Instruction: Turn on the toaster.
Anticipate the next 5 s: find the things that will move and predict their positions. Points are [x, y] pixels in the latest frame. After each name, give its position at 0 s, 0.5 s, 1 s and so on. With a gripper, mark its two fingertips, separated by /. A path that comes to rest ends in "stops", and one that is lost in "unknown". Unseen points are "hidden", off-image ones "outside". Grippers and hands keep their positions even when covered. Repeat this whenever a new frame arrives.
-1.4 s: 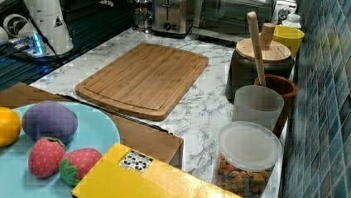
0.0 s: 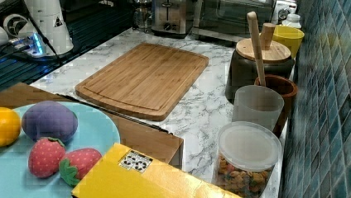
black toaster lever: [167, 5] [167, 5] [167, 5] [167, 5] [167, 5] [167, 5] [167, 6] [167, 7] [167, 8] [167, 9] [167, 13]

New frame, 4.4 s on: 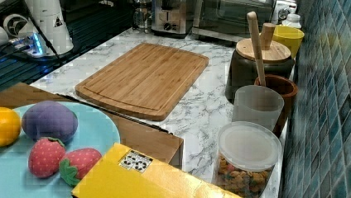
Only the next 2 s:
black toaster lever: [167, 9] [167, 12] [167, 16] stops
robot gripper: [164, 7]/[168, 7] [164, 11]/[169, 11] [164, 14]/[169, 14] stops

